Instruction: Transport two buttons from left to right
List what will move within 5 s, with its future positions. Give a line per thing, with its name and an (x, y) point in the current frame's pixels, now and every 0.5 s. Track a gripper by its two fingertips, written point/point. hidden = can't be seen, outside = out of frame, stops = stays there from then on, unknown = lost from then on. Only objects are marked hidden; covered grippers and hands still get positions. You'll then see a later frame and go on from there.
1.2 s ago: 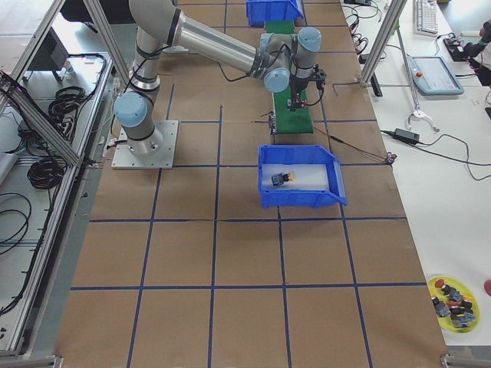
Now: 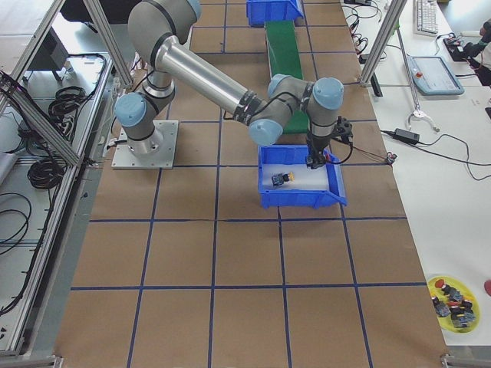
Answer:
red-capped push button: (318, 160) (316, 170) (314, 179) stops
robot's right gripper: (312, 160)/(314, 169) (311, 173)/(313, 182) (310, 177)/(312, 185) (310, 174)/(312, 186) (314, 163)/(318, 180) (311, 136)/(317, 155) (298, 94)/(302, 111) (278, 60)/(277, 76) (265, 48)/(263, 63) (257, 46)/(256, 60) (257, 46)/(256, 61)

